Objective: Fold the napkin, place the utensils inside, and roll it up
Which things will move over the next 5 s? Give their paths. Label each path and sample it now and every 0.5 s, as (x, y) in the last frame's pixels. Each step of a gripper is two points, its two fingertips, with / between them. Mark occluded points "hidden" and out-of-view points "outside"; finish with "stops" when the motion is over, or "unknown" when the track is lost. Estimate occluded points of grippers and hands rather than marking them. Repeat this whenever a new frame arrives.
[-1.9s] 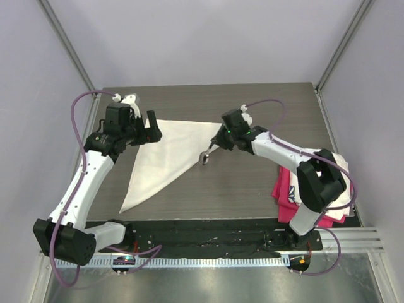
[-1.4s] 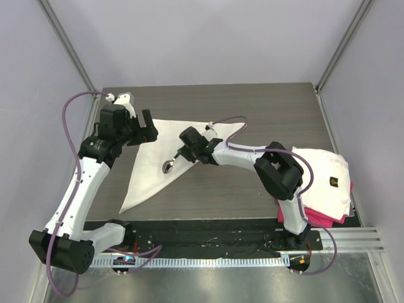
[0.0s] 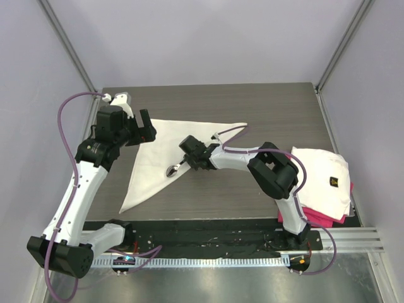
green-handled metal spoon: (183, 162) (182, 159) (181, 158) (181, 156) (181, 156) (181, 156) (181, 156) (181, 156) (181, 156) (181, 156) (186, 154)
robot's right gripper: (187, 159)/(188, 160) (186, 156)/(187, 157) (181, 151)/(186, 158) (183, 138)/(190, 144) (240, 119)/(247, 125) (241, 131)/(248, 136) (240, 124)/(246, 129) (241, 122)/(247, 126) (243, 124)/(247, 126) stops

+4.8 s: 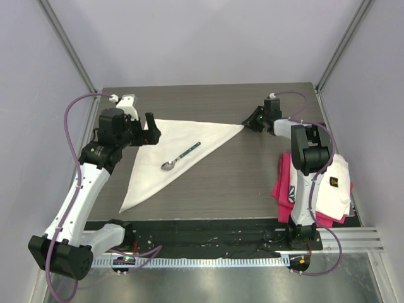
white cloth napkin: (169, 152) (182, 148) (194, 145) (196, 144) (193, 145) (191, 146) stops
green-handled metal spoon: (181, 156) (192, 153) (205, 149) stops
robot's left gripper: (138, 132)/(160, 132) (137, 132)/(160, 131) (137, 132)/(160, 131) (137, 132)/(159, 131) (136, 131)/(159, 131) (136, 131)/(159, 131) (137, 131)/(159, 131) (135, 133)/(158, 130) (140, 182)/(157, 172) (141, 193)/(153, 182) (143, 197)/(151, 188)
robot's right gripper: (243, 124)/(244, 125) (258, 122)/(259, 123) (268, 119)/(269, 120) (236, 123)/(237, 123) (208, 139)/(209, 140) (197, 148)/(198, 149) (194, 156)/(195, 156) (191, 155)/(197, 156) (206, 137)/(212, 138) (210, 141)/(215, 143) (210, 140)/(214, 143)

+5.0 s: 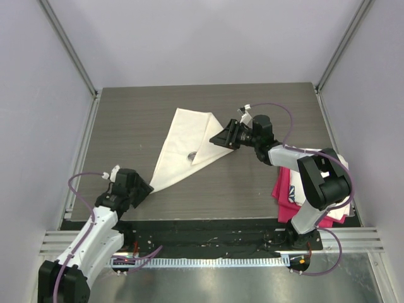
robot's left gripper: (143, 197)/(152, 188) (145, 196)/(150, 190) (146, 196)/(148, 192) (136, 196)/(150, 180) (96, 156)/(112, 137) (93, 159)/(111, 143) (96, 157)/(113, 141) stops
robot's right gripper: (210, 140)/(214, 143) (210, 141)/(214, 144) (210, 142)/(214, 144) (204, 148)/(209, 149) (167, 169)/(173, 165) (148, 188)/(151, 187) (143, 190)/(145, 189) (145, 194)/(147, 194) (145, 194)/(147, 193) (142, 188)/(147, 185) (140, 198)/(147, 191)

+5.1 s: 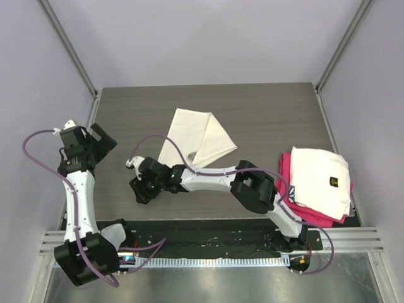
white cloth napkin: (190, 146) (190, 146) (190, 146) (188, 148) (189, 147) (192, 143) (195, 141) (197, 140) stops
robot's right gripper: (138, 200)/(145, 192) (140, 200)/(147, 192) (140, 197)/(145, 191) (141, 194)/(141, 193) (144, 182)/(144, 182) (183, 143)/(183, 143) (208, 141)/(208, 141) (219, 137)/(220, 137) (224, 141)/(224, 141) (228, 145)/(228, 146) (225, 146)/(235, 147)

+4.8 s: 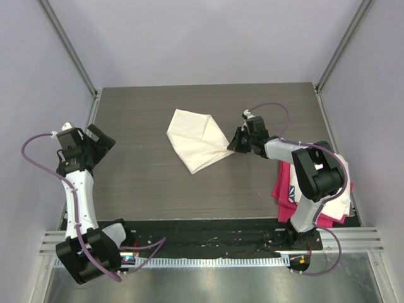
white cloth napkin: (198, 140) (198, 140) (198, 140) (198, 140) (198, 141) (198, 145) (198, 148) (198, 148) (199, 149) stops
robot's left gripper: (98, 157)/(113, 140) (98, 157)/(113, 140) (99, 157)/(114, 140) (100, 157)/(114, 140) (100, 158)/(115, 141) (126, 157)/(142, 144) (160, 176)/(172, 166) (166, 170)/(174, 163) (170, 170)/(174, 167) (175, 166)/(175, 165) (179, 166)/(179, 166)
robot's right gripper: (229, 148)/(230, 148) (223, 142)/(235, 141) (223, 147)/(235, 144) (223, 149)/(234, 147) (226, 149)/(230, 148) (227, 155)/(228, 155) (216, 173)/(217, 173) (216, 173)/(217, 173) (216, 173)/(217, 173) (220, 172)/(225, 173) (202, 165)/(216, 159)

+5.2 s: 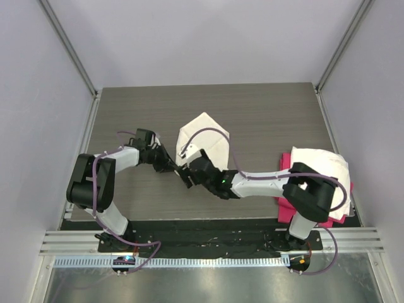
robot's left gripper: (179, 169)/(179, 169) (177, 169)/(177, 169) (176, 168)/(176, 168) (175, 167)/(175, 167) (174, 168)/(174, 168) (158, 165)/(169, 156) (151, 166)/(164, 158) (157, 173)/(170, 167) (176, 177)/(187, 171) (169, 158)/(177, 150) (164, 161)/(173, 156)
robot's right gripper: (184, 174)/(198, 163) (171, 177)/(183, 165) (178, 171)/(189, 161) (191, 172)/(201, 162) (195, 171)/(196, 169) (193, 170)/(193, 170) (189, 169)/(189, 169) (189, 176)/(189, 176) stops

